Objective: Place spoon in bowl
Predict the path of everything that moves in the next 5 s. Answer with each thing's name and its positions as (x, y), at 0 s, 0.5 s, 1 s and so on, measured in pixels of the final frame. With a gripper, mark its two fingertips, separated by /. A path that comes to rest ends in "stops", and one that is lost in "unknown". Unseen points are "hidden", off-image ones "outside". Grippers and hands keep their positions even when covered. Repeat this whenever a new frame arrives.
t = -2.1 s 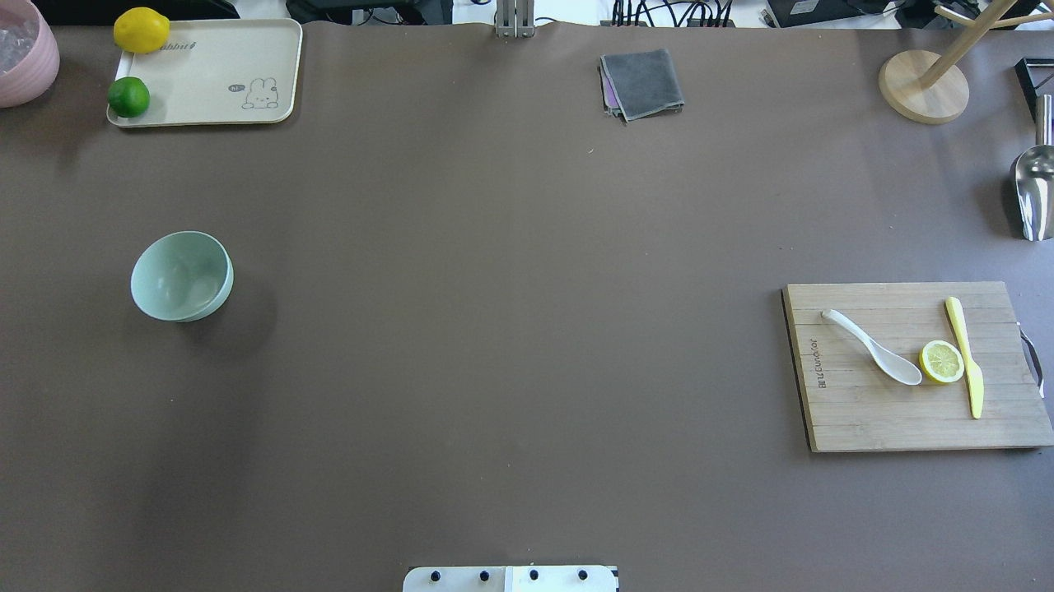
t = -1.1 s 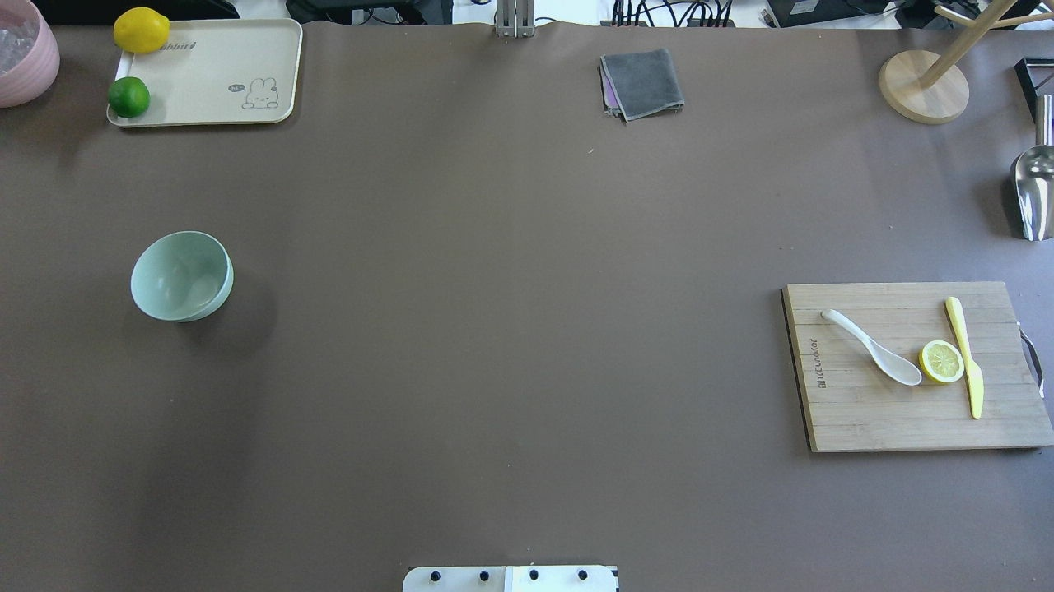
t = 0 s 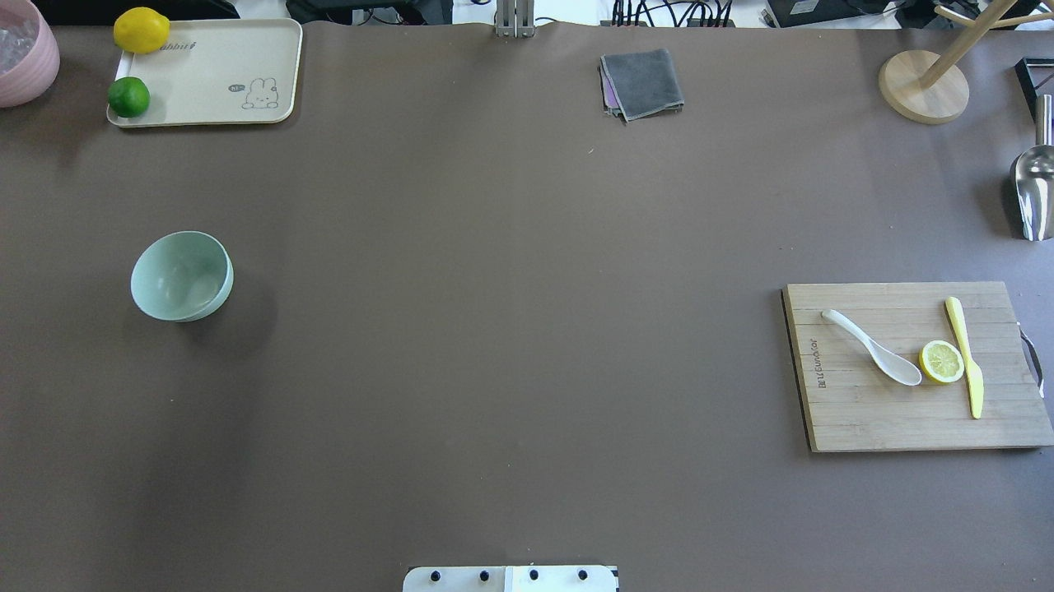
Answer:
light green bowl: (183, 276) (183, 276) (183, 276) (183, 276) (183, 276) (183, 276) (183, 276) (183, 276) (183, 276) (186, 278) (221, 266)
robot's left gripper: outside outside outside outside outside (49, 231)/(99, 250) (89, 229)/(135, 247) (107, 229)/(152, 245) (128, 251)/(172, 268) (142, 266)/(181, 283) (174, 271)/(180, 272)
robot's right gripper: outside outside outside outside outside (1052, 249)/outside (1020, 256)/outside (974, 284)/(1010, 251) (943, 314)/(977, 278) (933, 322)/(967, 287) (932, 322)/(967, 287)

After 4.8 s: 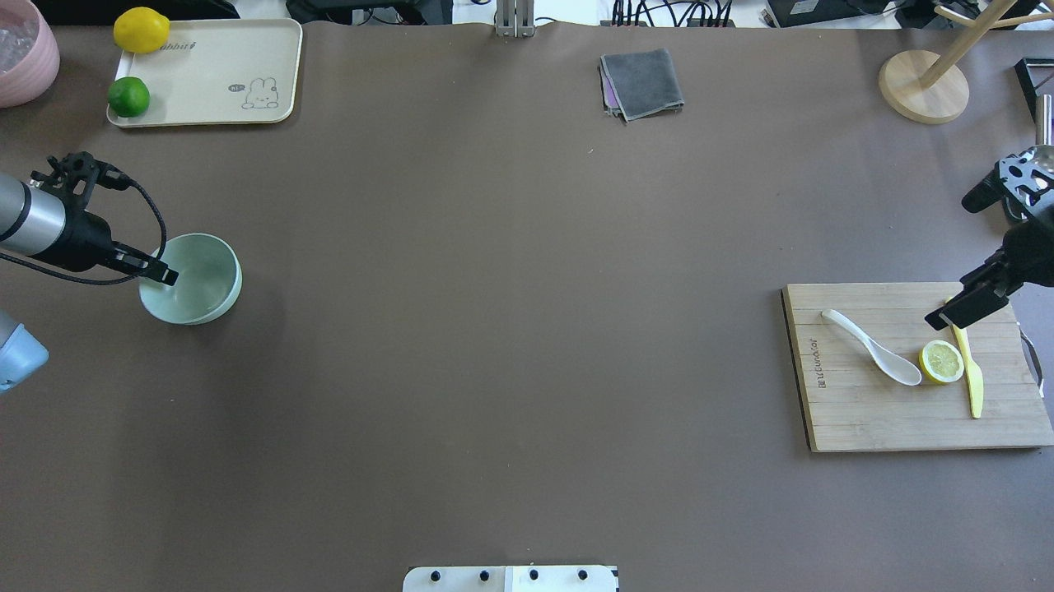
light green bowl: (191, 280) (270, 244) (349, 231) (429, 260) (509, 289) (526, 312) (530, 322) stops
white soup spoon: (876, 350) (876, 350) (876, 350) (876, 350) (876, 350) (876, 350) (876, 350) (876, 350) (876, 350) (875, 350) (863, 333)
robot's left gripper: (159, 272)/(179, 280) (219, 246)/(221, 246) (327, 227)/(330, 227) (414, 243)/(417, 242) (476, 302)/(479, 302) (481, 315)/(492, 314) (467, 305)/(523, 302) (462, 285)/(522, 281) (458, 275)/(518, 271) (456, 271)/(516, 267) (419, 230)/(479, 231)
robot's right gripper: (933, 322)/(967, 287) (927, 320)/(962, 286) (902, 322)/(938, 285) (862, 322)/(897, 281) (853, 324)/(887, 282) (845, 333)/(879, 293) (833, 337)/(868, 300) (839, 338)/(871, 304) (843, 336)/(867, 311) (843, 332)/(857, 317) (839, 322)/(846, 315)

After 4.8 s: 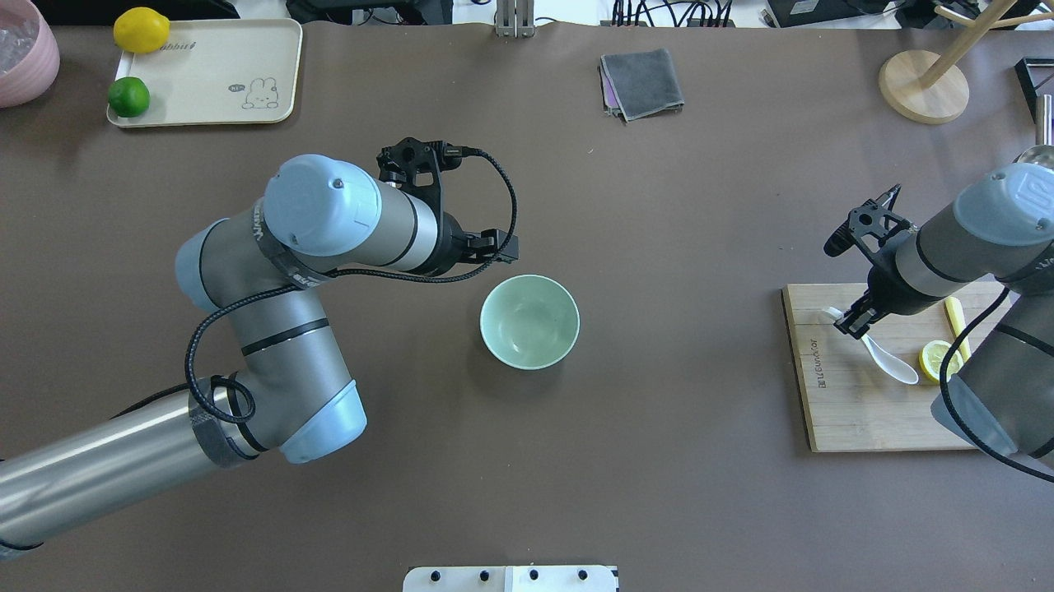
white soup spoon: (875, 349) (845, 308) (811, 270) (706, 254) (603, 240) (535, 245) (533, 264) (533, 296) (531, 309) stops
robot's left gripper: (444, 255)/(504, 252) (339, 180)/(398, 186) (182, 116)/(242, 123) (68, 131)/(131, 146) outside outside outside outside outside outside outside
robot's right gripper: (842, 326)/(849, 319) (834, 307)/(841, 299) (786, 242)/(795, 236) (704, 195)/(716, 191) (588, 192)/(601, 191) (533, 198)/(546, 199) (533, 231)/(545, 231) (532, 259)/(544, 259) (523, 238)/(566, 237) (692, 157)/(758, 153) (944, 194)/(1013, 190)

